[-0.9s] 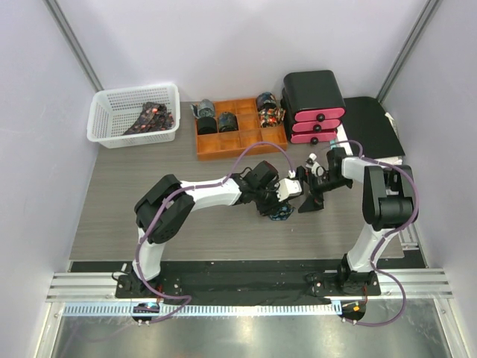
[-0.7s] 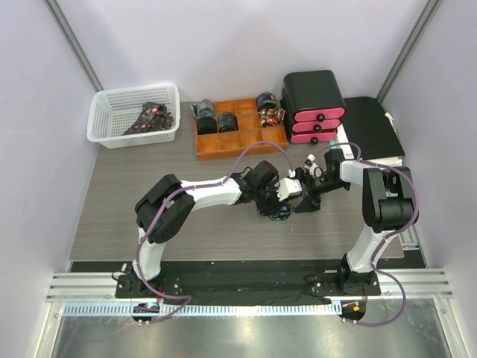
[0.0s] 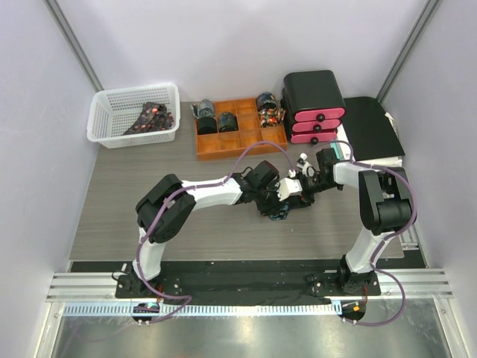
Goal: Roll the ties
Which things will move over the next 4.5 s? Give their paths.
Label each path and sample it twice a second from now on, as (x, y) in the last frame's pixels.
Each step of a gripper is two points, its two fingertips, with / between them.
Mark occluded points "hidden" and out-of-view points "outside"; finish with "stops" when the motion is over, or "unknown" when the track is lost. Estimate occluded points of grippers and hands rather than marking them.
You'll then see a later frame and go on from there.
rolled blue patterned tie: (279, 210) (279, 205) (277, 179) (267, 121) (255, 114) (251, 118) (249, 120) stops
robot's left gripper: (273, 205)/(275, 213) (257, 201)/(266, 222) (240, 181)/(252, 201) (217, 181)/(234, 191) (208, 194)/(225, 202) (205, 197)/(223, 206) (204, 197)/(222, 206) (204, 194)/(222, 202) (203, 194)/(221, 202) (201, 170)/(221, 174)
robot's right gripper: (281, 204)/(286, 207) (284, 199)/(289, 202) (281, 175)/(286, 176) (272, 123)/(278, 123) (256, 113)/(262, 113) (251, 120)/(257, 120) (249, 124)/(255, 123) (242, 123)/(257, 122) (238, 109)/(253, 108) (240, 113)/(262, 110)

